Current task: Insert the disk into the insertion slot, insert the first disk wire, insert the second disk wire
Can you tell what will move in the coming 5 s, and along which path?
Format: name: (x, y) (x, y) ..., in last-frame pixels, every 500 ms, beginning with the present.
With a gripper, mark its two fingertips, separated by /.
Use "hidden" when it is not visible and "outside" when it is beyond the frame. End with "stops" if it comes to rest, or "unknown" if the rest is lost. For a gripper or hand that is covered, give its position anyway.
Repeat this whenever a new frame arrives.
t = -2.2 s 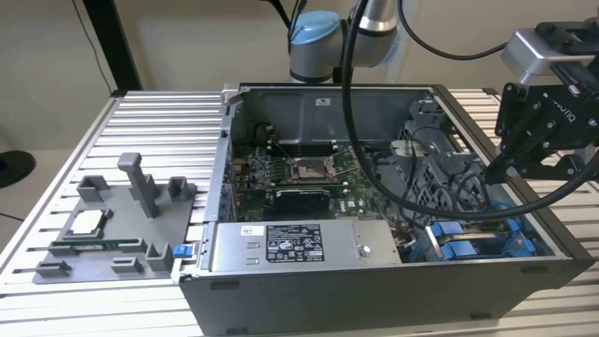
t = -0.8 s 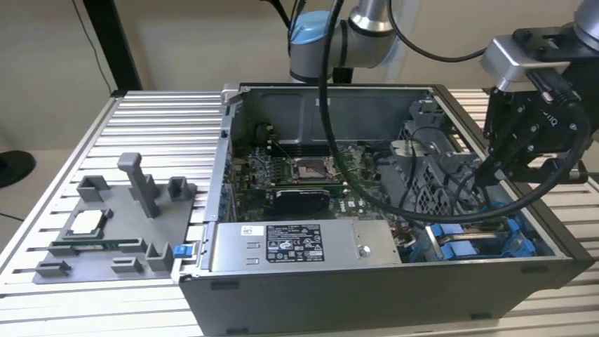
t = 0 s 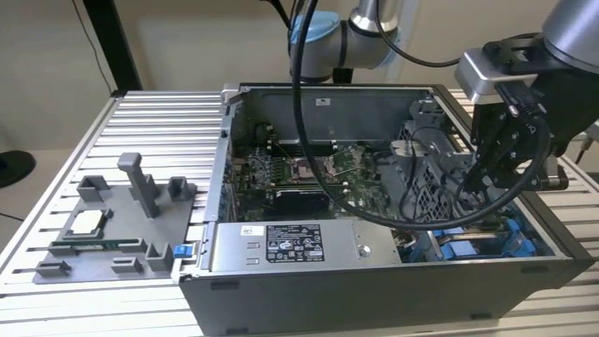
gripper: (473, 183)/(473, 183) (475, 186)/(475, 186) (481, 188)/(481, 188) (485, 189)/(485, 189) (485, 189)/(485, 189) (485, 190)/(485, 190) (485, 192)/(485, 192) (484, 195)/(484, 195) (478, 197)/(478, 197) (475, 199)/(475, 199) (476, 204)/(476, 204)

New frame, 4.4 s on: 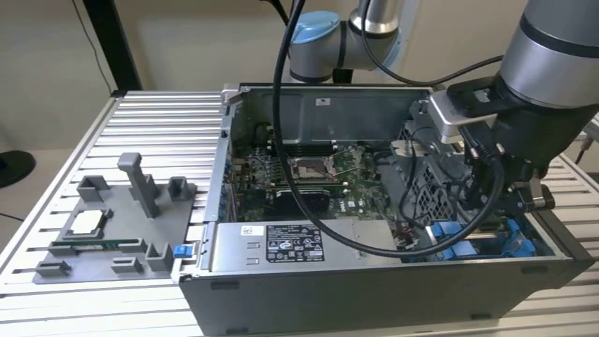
gripper: (476, 199)/(476, 199) (476, 203)/(476, 203) (478, 209)/(478, 209) (479, 213)/(479, 213) (482, 215)/(482, 215) stops

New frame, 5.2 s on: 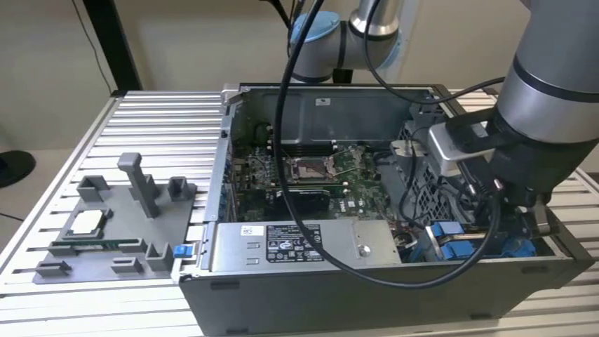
gripper: (484, 218)/(484, 218) (483, 218)/(483, 218) (483, 219)/(483, 219) (482, 219)/(482, 219) (482, 219)/(482, 219) (481, 218)/(481, 218) (481, 218)/(481, 218) (481, 218)/(481, 218) (480, 220)/(480, 220) (479, 221)/(479, 221) (471, 182)/(504, 242)

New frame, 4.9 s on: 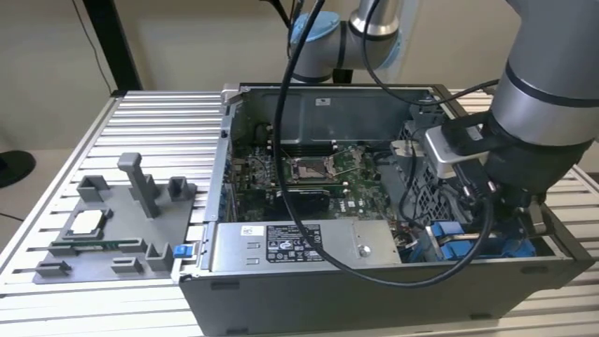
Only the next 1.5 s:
gripper: (469, 185)/(501, 245) (477, 173)/(512, 233) (486, 159)/(523, 221) (487, 158)/(525, 220)

